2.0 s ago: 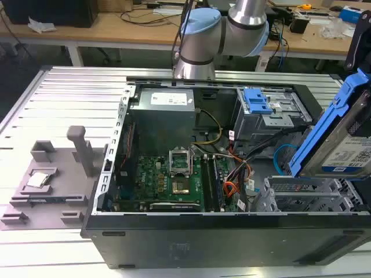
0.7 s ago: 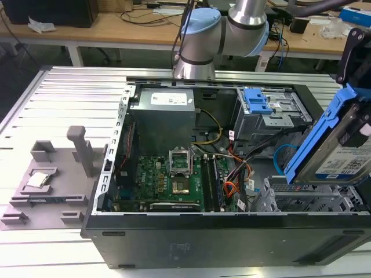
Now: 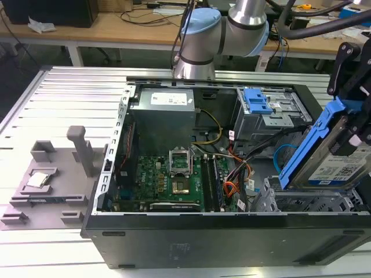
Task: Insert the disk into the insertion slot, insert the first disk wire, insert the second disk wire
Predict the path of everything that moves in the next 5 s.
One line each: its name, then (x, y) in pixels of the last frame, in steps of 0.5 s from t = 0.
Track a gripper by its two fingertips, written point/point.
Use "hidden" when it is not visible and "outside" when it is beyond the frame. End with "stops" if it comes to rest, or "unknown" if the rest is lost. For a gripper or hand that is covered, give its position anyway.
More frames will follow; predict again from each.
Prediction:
hard disk in blue caddy: (344, 147) (339, 148) (336, 149) (333, 151) (329, 155) (324, 160) (321, 165) (317, 170) (308, 182) (299, 193) (292, 203)
gripper: (327, 133)/(337, 149) (320, 135)/(330, 151) (317, 137)/(326, 152) (314, 137)/(323, 152) (311, 140)/(320, 155) (307, 145)/(315, 160) (304, 150)/(312, 165) (300, 156)/(307, 171) (300, 156)/(307, 171) (299, 154)/(308, 173) (301, 159)/(305, 168)

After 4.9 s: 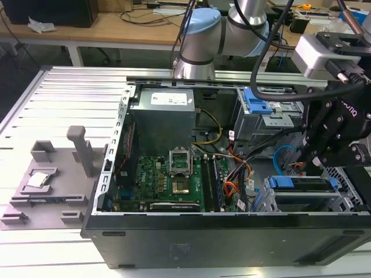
gripper: (300, 157)/(306, 170) (303, 163)/(303, 164) (303, 164)/(303, 164) (307, 164)/(307, 164) (315, 163)/(315, 163) (323, 163)/(323, 163) (327, 163)/(327, 163) (332, 163)/(332, 163) (335, 164)/(335, 164) (331, 165)/(331, 165) (321, 168)/(321, 168)

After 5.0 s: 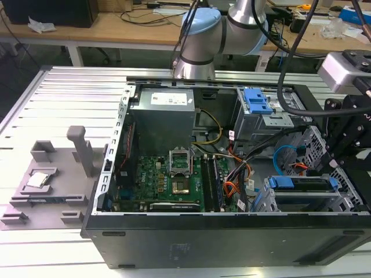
gripper: (321, 168)/(321, 168) (320, 168)/(321, 168) (318, 163)/(324, 174) (317, 163)/(323, 174) (317, 163)/(323, 174) (317, 164)/(322, 175) (316, 165)/(322, 175) (315, 166)/(320, 177) (313, 168)/(319, 178) stops

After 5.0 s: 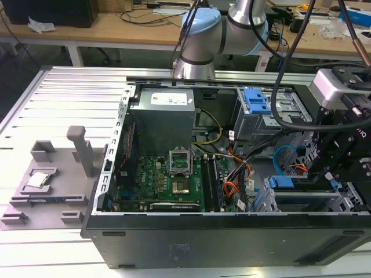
gripper: (312, 170)/(317, 180) (313, 173)/(315, 177) (314, 173)/(316, 176) (316, 170)/(318, 173) (316, 172)/(318, 175) (315, 173)/(317, 176) (314, 174)/(316, 178) (314, 175)/(316, 179) (313, 174)/(317, 181) (319, 166)/(323, 173) (327, 163)/(327, 163)

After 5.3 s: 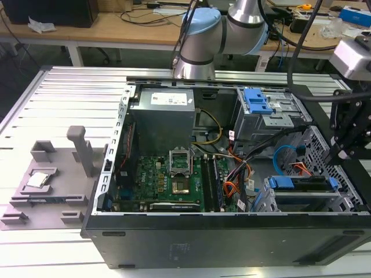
gripper: (329, 160)/(329, 160) (329, 159)/(329, 160) (329, 159)/(329, 160) (329, 159)/(330, 160) (327, 155)/(332, 164) (321, 148)/(327, 158) (311, 142)/(317, 152) (297, 143)/(302, 153) (294, 147)/(300, 156) (296, 149)/(299, 154) (296, 150)/(298, 153)

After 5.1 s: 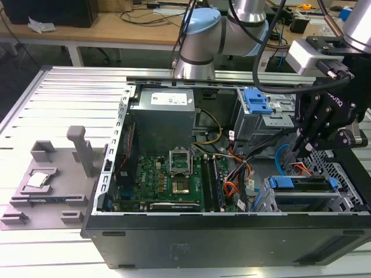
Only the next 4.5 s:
blue SATA data cable: (286, 155) (286, 156) (286, 157) (286, 158) (287, 160) (287, 162) stops
gripper: (296, 150)/(298, 153) (296, 150)/(298, 153) (296, 150)/(298, 153) (297, 154)/(299, 157) (300, 161)/(302, 164) (301, 165)/(303, 168) (301, 167)/(303, 170) (302, 171)/(304, 175) stops

